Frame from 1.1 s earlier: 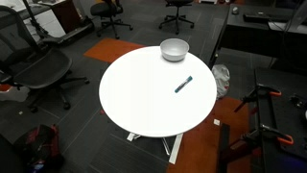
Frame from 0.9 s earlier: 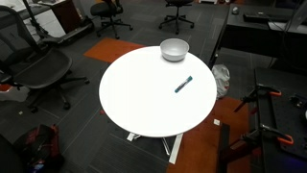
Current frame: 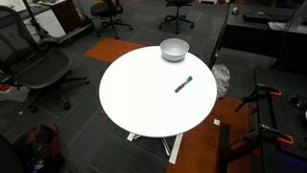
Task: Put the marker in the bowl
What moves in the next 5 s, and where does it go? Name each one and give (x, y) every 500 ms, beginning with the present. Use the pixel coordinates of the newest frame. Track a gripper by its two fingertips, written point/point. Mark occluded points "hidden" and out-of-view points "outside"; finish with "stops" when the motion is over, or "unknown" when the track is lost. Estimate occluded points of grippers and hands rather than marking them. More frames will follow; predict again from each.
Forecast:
gripper: outside outside/(302, 2) (230, 20)/(253, 39) (212, 40)/(232, 57) (197, 52)/(213, 66) (196, 53)/(212, 67) (193, 54)/(210, 66) (188, 60)/(205, 69) (182, 69)/(197, 78) (179, 73)/(194, 82) (177, 76)/(190, 84)

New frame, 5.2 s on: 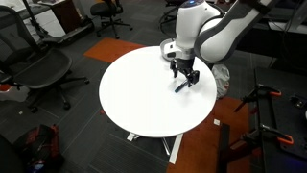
teal marker: (184, 84) (182, 84) (180, 82) (176, 75) (171, 54) (172, 36) (174, 29) (173, 35) (173, 41) (173, 47) (173, 52)
gripper: (177, 77)/(190, 86) (178, 81)/(185, 86) (180, 83)/(182, 84) (175, 75)/(177, 77) (169, 54)/(171, 56) (170, 36)/(170, 38) (174, 28)/(173, 30) (172, 34)/(171, 36) (174, 41)/(172, 43) (175, 39)/(171, 44) (176, 32)/(170, 40)

